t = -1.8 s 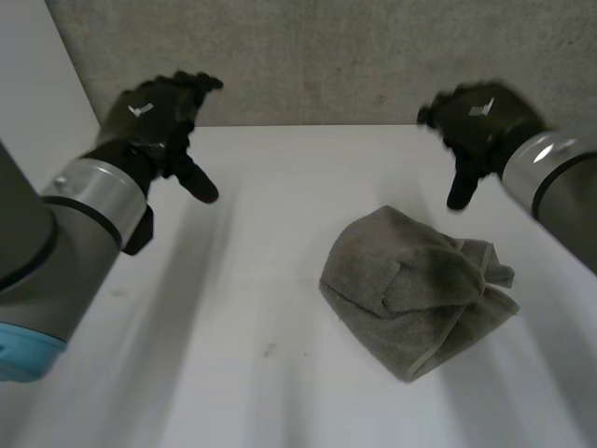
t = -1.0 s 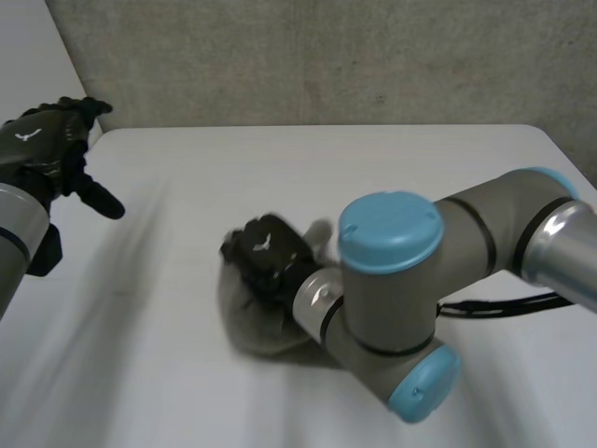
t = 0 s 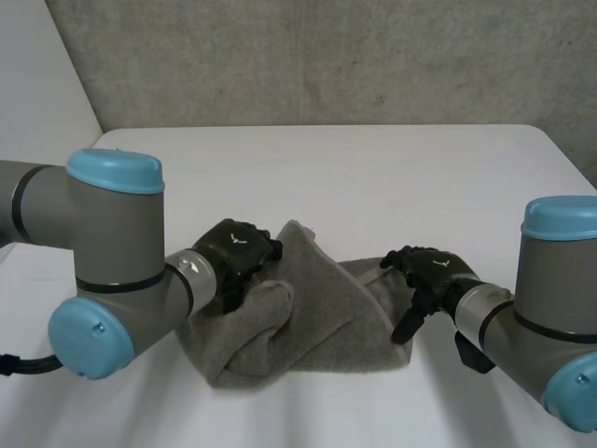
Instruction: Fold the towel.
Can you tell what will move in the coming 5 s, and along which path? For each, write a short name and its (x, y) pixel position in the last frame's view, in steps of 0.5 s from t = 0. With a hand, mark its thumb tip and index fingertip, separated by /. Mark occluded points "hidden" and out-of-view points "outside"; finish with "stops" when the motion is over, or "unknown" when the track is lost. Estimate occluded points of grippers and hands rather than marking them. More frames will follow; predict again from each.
grey towel: (297, 311) (297, 315) (298, 263) (293, 264) (288, 265) (289, 271) (289, 271) (291, 271) (253, 206) (237, 193) (233, 200)
left hand: (233, 303)/(279, 252) (208, 335)/(259, 278) (194, 261)/(223, 211) (176, 272)/(210, 207) (157, 282)/(197, 202) (206, 256)/(252, 169) (308, 283)/(340, 227) (287, 247)/(314, 198) (201, 133)/(229, 83) (159, 111)/(188, 60) (146, 122)/(176, 71)
right hand: (397, 339)/(382, 265) (373, 351)/(355, 285) (376, 219)/(362, 191) (378, 276)/(349, 227) (381, 332)/(337, 262) (427, 321)/(389, 238) (448, 329)/(418, 246) (460, 310)/(434, 232) (398, 276)/(376, 203) (384, 242)/(372, 201) (381, 234)/(379, 196)

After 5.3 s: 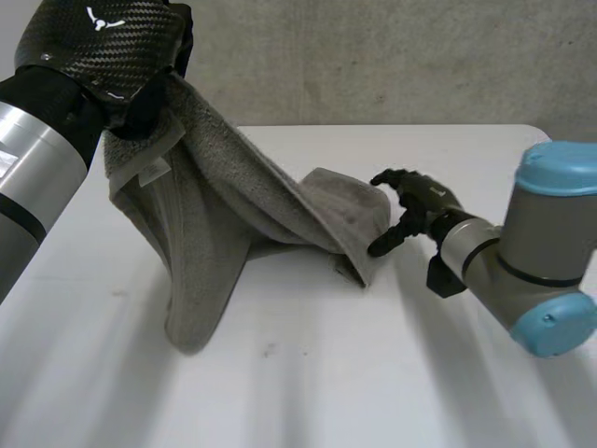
grey towel: (233, 205) (233, 204) (233, 203) (323, 229) (336, 186) (304, 115) (340, 231) (339, 232) (332, 211) (322, 187) (316, 220)
left hand: (149, 126)/(179, 77) (145, 126)/(173, 77) (140, 126)/(168, 77) (132, 177)/(154, 144) (153, 166)/(170, 147) (134, 111)/(148, 85) (157, 225)/(175, 185) (151, 225)/(170, 188) (127, 207)/(147, 166) (92, 171)/(116, 126) (123, 185)/(145, 160)
right hand: (372, 251)/(373, 182) (374, 241)/(372, 191) (376, 231)/(371, 201) (486, 176)/(458, 145) (482, 185)/(447, 153) (465, 161)/(433, 118) (437, 304)/(412, 256) (449, 309)/(447, 263) (499, 238)/(501, 204) (558, 139)/(545, 111) (518, 192)/(486, 169)

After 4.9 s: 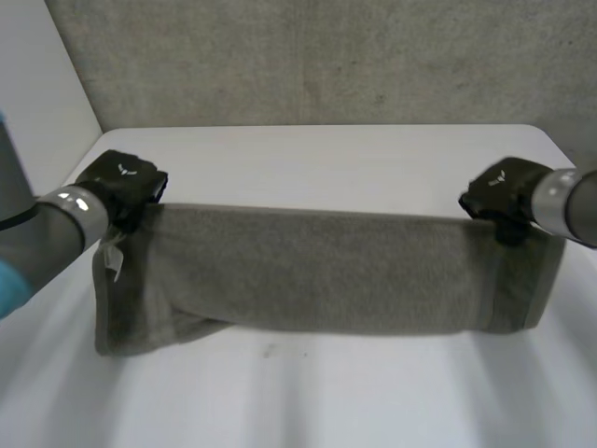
grey towel: (322, 273) (294, 9) (301, 121) (308, 233) (322, 287) (340, 278) (338, 273) (336, 269) (334, 264) (366, 270) (397, 277)
left hand: (133, 227)/(157, 200) (82, 19)/(96, 0) (110, 152)/(130, 126) (138, 286)/(164, 253) (98, 343)/(133, 306) (143, 258)/(171, 226) (150, 268)/(178, 220) (157, 279)/(184, 215) (164, 289)/(191, 209) (163, 287)/(189, 206) (161, 286)/(187, 203)
right hand: (506, 240)/(471, 212) (564, 0)/(546, 0) (522, 145)/(497, 126) (479, 289)/(449, 253) (548, 386)/(492, 347) (518, 268)/(478, 236) (515, 281)/(483, 249) (512, 295)/(488, 262) (509, 308)/(493, 275) outside outside

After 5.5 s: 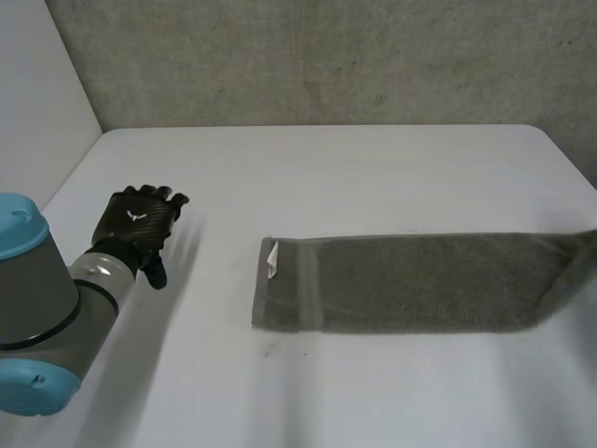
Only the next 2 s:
grey towel: (429, 283) (372, 280) (350, 279) (333, 280) (304, 282)
left hand: (160, 284)/(185, 200) (160, 283)/(187, 198) (172, 283)/(200, 198) (179, 271)/(206, 183) (178, 250)/(201, 159)
right hand: outside (271, 310)/(235, 269) (378, 318)/(349, 273) (385, 328)/(354, 283) (278, 336)/(234, 294)

